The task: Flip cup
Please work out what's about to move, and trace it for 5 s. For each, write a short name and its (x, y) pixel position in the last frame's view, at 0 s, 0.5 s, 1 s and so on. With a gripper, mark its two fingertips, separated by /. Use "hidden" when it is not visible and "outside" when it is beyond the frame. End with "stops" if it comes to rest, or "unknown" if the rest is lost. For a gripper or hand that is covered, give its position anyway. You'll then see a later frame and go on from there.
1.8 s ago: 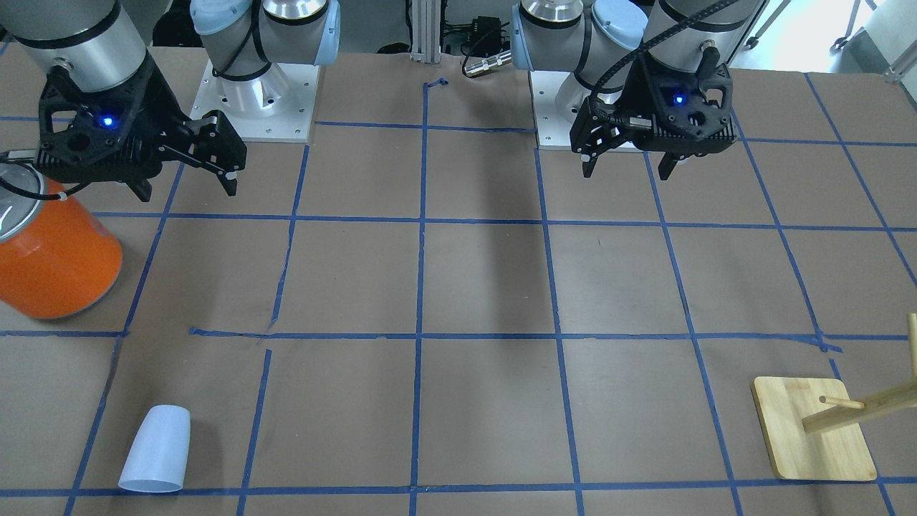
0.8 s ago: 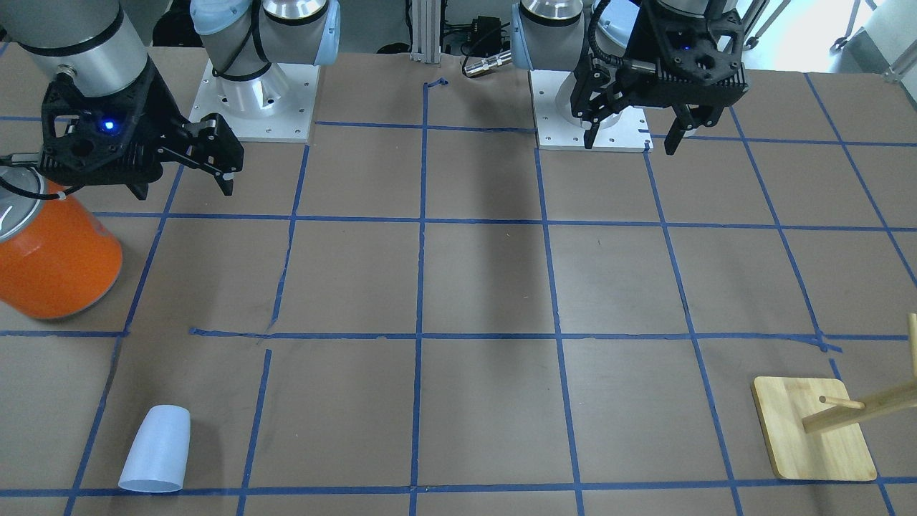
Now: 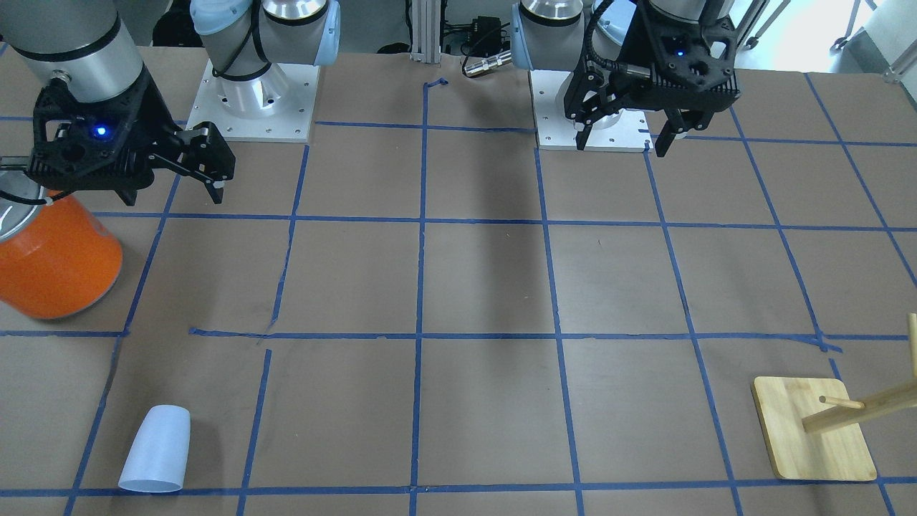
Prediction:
light blue cup: (156, 450) (156, 450) (156, 450) (156, 450) (156, 450) (155, 450) (155, 450) (157, 453) (185, 448) (290, 424) (394, 399)
robot's right gripper: (218, 199)/(138, 201) (215, 220)/(135, 223) (219, 303)/(143, 306) (210, 395)/(140, 397) (199, 444)/(133, 444) (180, 457)/(114, 457) (181, 457)/(116, 458) (186, 457)/(125, 458) (199, 461)/(143, 466) (319, 439)/(267, 466) (418, 397)/(403, 441)

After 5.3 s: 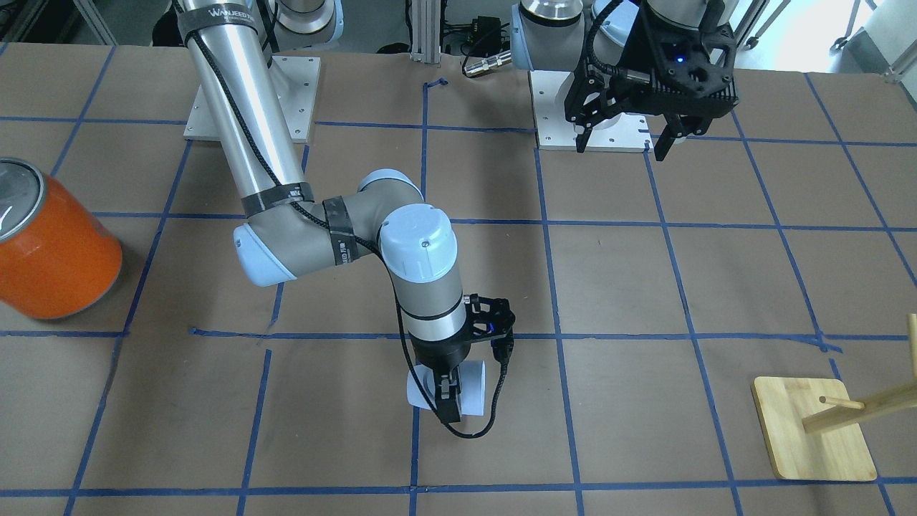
light blue cup: (447, 387) (466, 366) (479, 353) stops
robot's left gripper: (653, 157)/(582, 150) (655, 157)/(584, 150) (656, 158)/(584, 150) (654, 158)/(582, 150) (655, 158)/(583, 150) (656, 159)/(584, 151) (649, 184)/(581, 172) (599, 271)/(543, 256) (547, 317)/(503, 303) (520, 342)/(483, 328) (482, 343)/(459, 333)
robot's right gripper: (453, 375)/(454, 417) (478, 352)/(487, 392) (478, 339)/(488, 377) (478, 339)/(488, 377) (478, 336)/(489, 379) (482, 334)/(493, 381) (467, 330)/(465, 380) (403, 341)/(359, 381) (314, 309)/(245, 325) (278, 223)/(203, 227) (273, 212)/(197, 214)

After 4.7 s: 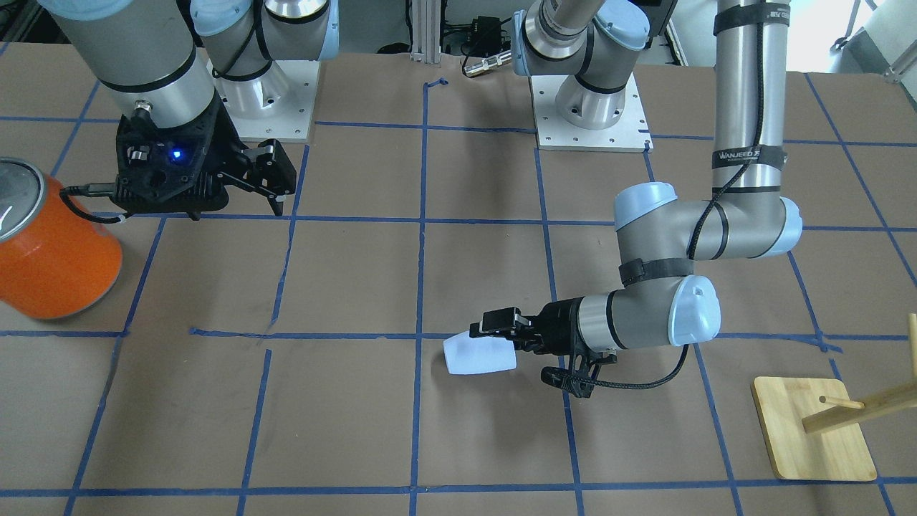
light blue cup: (480, 353) (476, 350) (475, 349) (516, 365) (587, 392) (638, 411) hidden hidden hidden (656, 417) (656, 417)
robot's left gripper: (501, 343)/(469, 330) (474, 342)/(458, 336) (466, 342)/(464, 341) (499, 356)/(497, 356) (574, 383)/(571, 383) (633, 400)/(629, 400) (639, 402)/(635, 401) (635, 409)/(630, 408) (657, 411)/(627, 404) (680, 375)/(611, 359) (679, 244)/(607, 237)
robot's right gripper: (278, 211)/(202, 214) (271, 213)/(196, 215) (267, 219)/(193, 219) (270, 223)/(195, 224) (271, 226)/(197, 227) (271, 219)/(196, 220) (273, 223)/(198, 224) (273, 221)/(199, 223) (270, 225)/(195, 226) (265, 228)/(189, 229) (252, 231)/(176, 230)

